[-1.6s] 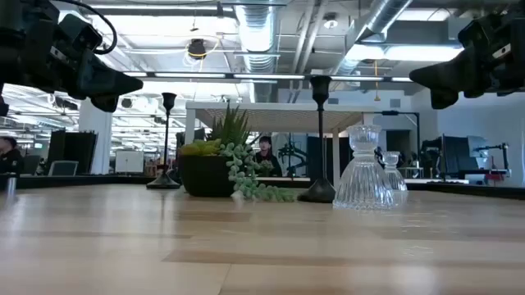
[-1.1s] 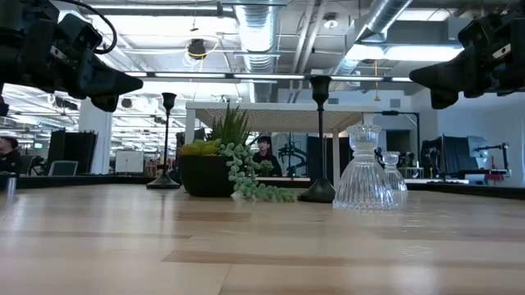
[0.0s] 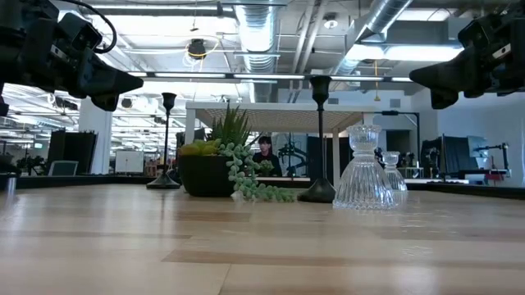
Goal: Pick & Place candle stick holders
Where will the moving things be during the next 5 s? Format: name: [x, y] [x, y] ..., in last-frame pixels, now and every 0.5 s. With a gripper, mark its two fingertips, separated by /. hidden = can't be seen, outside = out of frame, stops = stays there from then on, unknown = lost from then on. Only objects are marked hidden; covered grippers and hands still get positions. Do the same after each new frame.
robot's left gripper: [142, 85]/[142, 85] [142, 85]/[141, 85] [142, 85]/[142, 85] [142, 85]/[142, 85] [142, 85]/[142, 85] [142, 84]/[142, 84] [142, 83]/[142, 83] [143, 79]/[143, 79] [144, 82]/[144, 81] [150, 89]/[150, 89] [160, 70]/[160, 69]
robot's right gripper: [411, 77]/[411, 77] [411, 77]/[411, 77] [411, 77]/[411, 77] [411, 76]/[411, 76] [411, 75]/[411, 75] [411, 75]/[411, 75] [410, 75]/[410, 75] [411, 59]/[411, 59] [405, 74]/[405, 74] [387, 82]/[387, 82] [373, 65]/[373, 65]

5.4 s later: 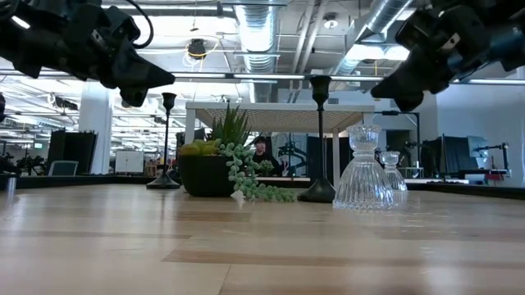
white perforated shelf: [283, 146] [283, 146] [267, 147] [262, 147] [262, 147] [262, 147] [264, 147] stops
robot's right gripper: [371, 93]/[371, 93] [356, 100]/[356, 100] [335, 101]/[332, 111] [351, 94]/[351, 97] [348, 117]/[348, 117] [339, 125]/[339, 125] [341, 129]/[341, 129] [343, 130]/[343, 130] [344, 96]/[344, 96] [342, 102]/[342, 102] [327, 103]/[327, 103]

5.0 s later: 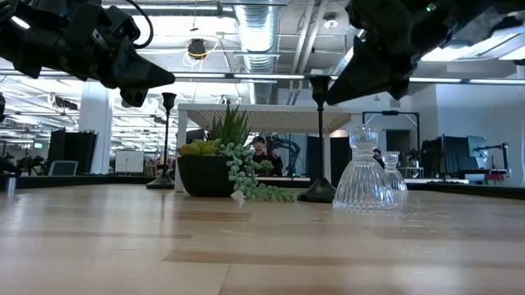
black metal candlestick holder: [320, 139] [320, 139] [321, 139] [323, 131] [320, 94] [318, 57] [314, 51] [311, 67] [308, 82] [310, 87] [311, 87]
ribbed glass candlestick holder: [364, 167] [364, 167] [369, 167] [375, 167] [378, 167] stops
robot's right gripper: [327, 103]/[327, 103] [317, 114]/[324, 121] [310, 117]/[320, 123] [317, 115]/[318, 115] [304, 53]/[304, 53] [314, 10]/[314, 10] [314, 42]/[314, 42] [313, 67]/[313, 67] [303, 76]/[303, 76] [306, 81]/[306, 81] [305, 81]/[305, 81]

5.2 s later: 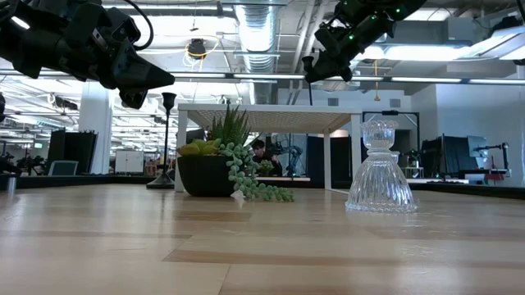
robot's right gripper: [305, 80]/[305, 81] [304, 79]/[306, 82] [317, 75]/[323, 81] [360, 56]/[362, 62] [388, 43]/[388, 43] [409, 61]/[409, 61] [411, 61]/[411, 61] [382, 32]/[382, 32] [379, 78]/[379, 78] [380, 108]/[380, 108] [393, 133]/[393, 133]

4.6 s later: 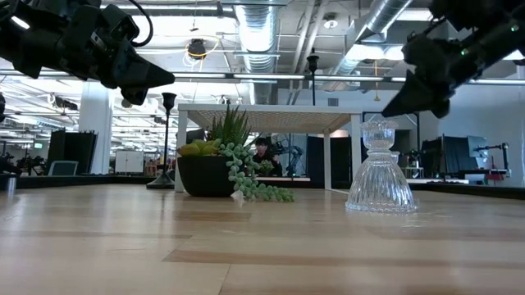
ribbed glass candlestick holder: [392, 172] [392, 172] [392, 172] [392, 172] [392, 172] [392, 172] [392, 172] [392, 172] [392, 163] [391, 123] [370, 87]
robot's right gripper: [382, 115]/[382, 115] [398, 138]/[398, 138] [403, 156]/[406, 157] [384, 157]/[405, 161] [372, 160]/[400, 166] [366, 166]/[393, 171] [367, 172]/[393, 176] [372, 172]/[388, 175] [378, 168]/[386, 168] [381, 126]/[389, 127] [358, 72]/[365, 76]

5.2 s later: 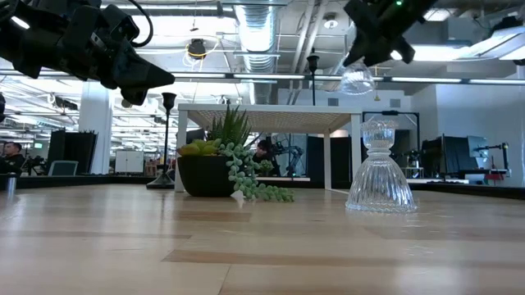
ribbed glass candlestick holder: [357, 73] [330, 84] [323, 88] [321, 90] stops
robot's right gripper: [343, 66]/[350, 70] [315, 78]/[322, 81] [308, 85]/[315, 87] [309, 86]/[316, 88] [304, 96]/[311, 98] [305, 95]/[312, 96] [301, 96]/[318, 99] [304, 77]/[320, 80] [331, 65]/[339, 66] [371, 61]/[372, 61] [388, 58]/[388, 58]

